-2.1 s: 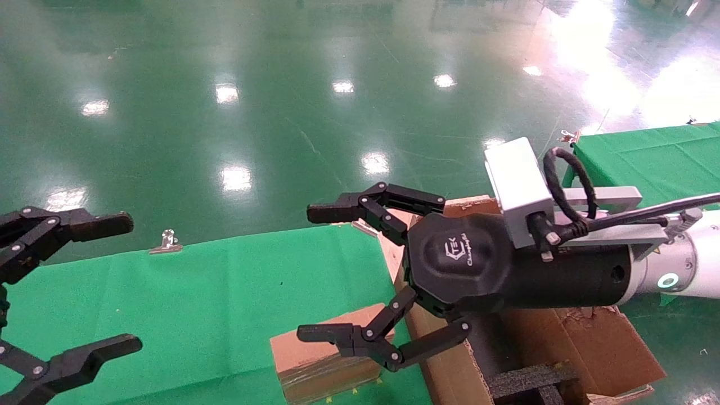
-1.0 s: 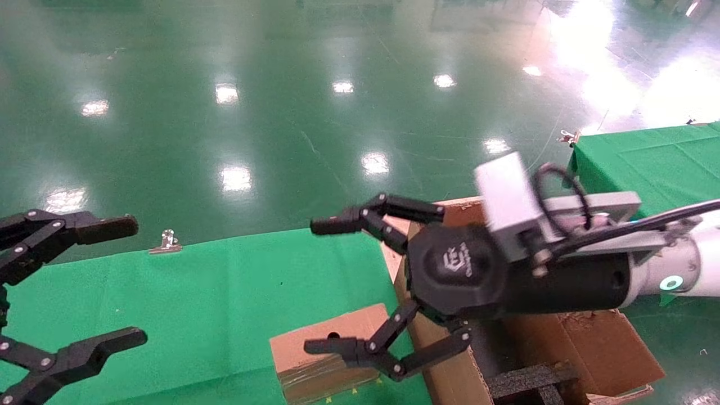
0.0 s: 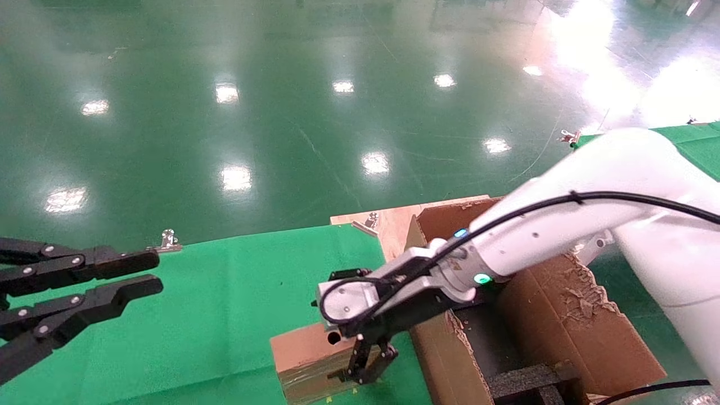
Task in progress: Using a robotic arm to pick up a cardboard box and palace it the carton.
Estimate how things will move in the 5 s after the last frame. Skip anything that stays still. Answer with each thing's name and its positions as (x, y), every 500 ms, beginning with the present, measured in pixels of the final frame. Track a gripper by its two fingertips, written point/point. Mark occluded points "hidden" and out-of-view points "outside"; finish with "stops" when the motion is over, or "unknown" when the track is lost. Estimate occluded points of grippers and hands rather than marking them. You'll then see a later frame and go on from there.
small cardboard box: (332, 354) (332, 354) (332, 354) (331, 351) (327, 315) (318, 215) (420, 196) (537, 199) (569, 220) (566, 224) (567, 239)
robot's left gripper: (50, 340)/(46, 303) (51, 325)/(51, 316) (51, 324)/(50, 316) (50, 341)/(46, 302) (37, 372)/(30, 283) (22, 393)/(15, 275) stops
robot's right gripper: (322, 384)/(307, 327) (335, 370)/(315, 319) (335, 366)/(315, 318) (330, 361)/(315, 326) (320, 332)/(313, 317) (317, 240)/(312, 229) (399, 200)/(395, 189) (524, 200)/(522, 191) (560, 223)/(559, 214) (550, 218)/(553, 212) (555, 232)/(560, 229)

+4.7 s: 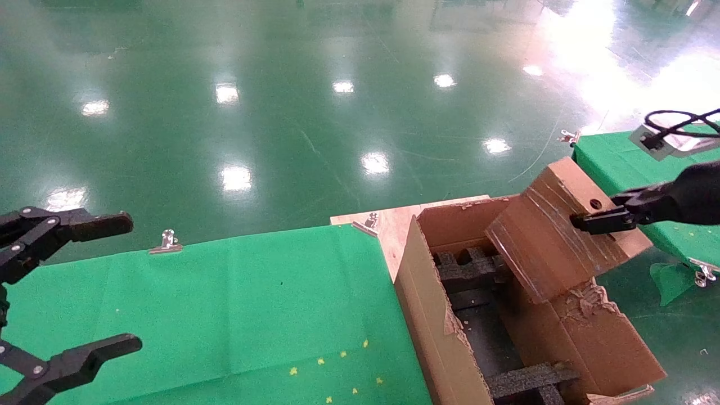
small cardboard box: (566, 231) (567, 245) (576, 263) (568, 278) (560, 285) (552, 294) (544, 303) (537, 312) (534, 314) stops
robot's right gripper: (552, 222)/(556, 218) (556, 235)/(561, 233) (565, 249)/(571, 247) (559, 264)/(564, 262) (550, 274)/(556, 272) (543, 288)/(548, 286) (530, 296)/(535, 294) (518, 304)/(524, 302) (512, 311)/(517, 309) (512, 313)/(517, 310) (510, 307)/(521, 302)

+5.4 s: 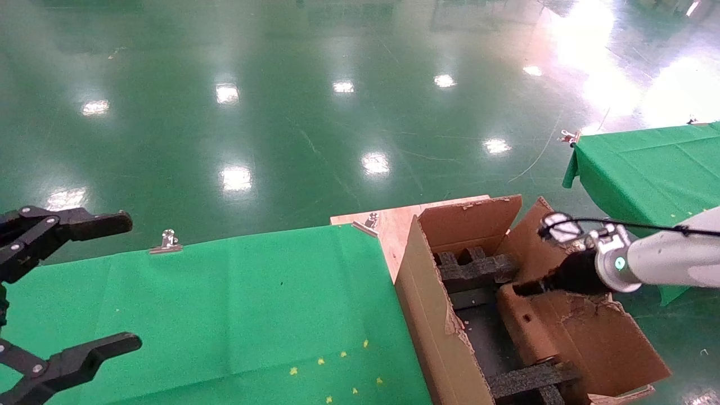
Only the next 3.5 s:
robot's right gripper: (506, 284)/(526, 274) (474, 212)/(502, 195) (427, 203)/(452, 176) (404, 212)/(426, 181) (355, 237)/(373, 196) (317, 268)/(329, 212) (298, 305)/(304, 228) (301, 333)/(304, 239)

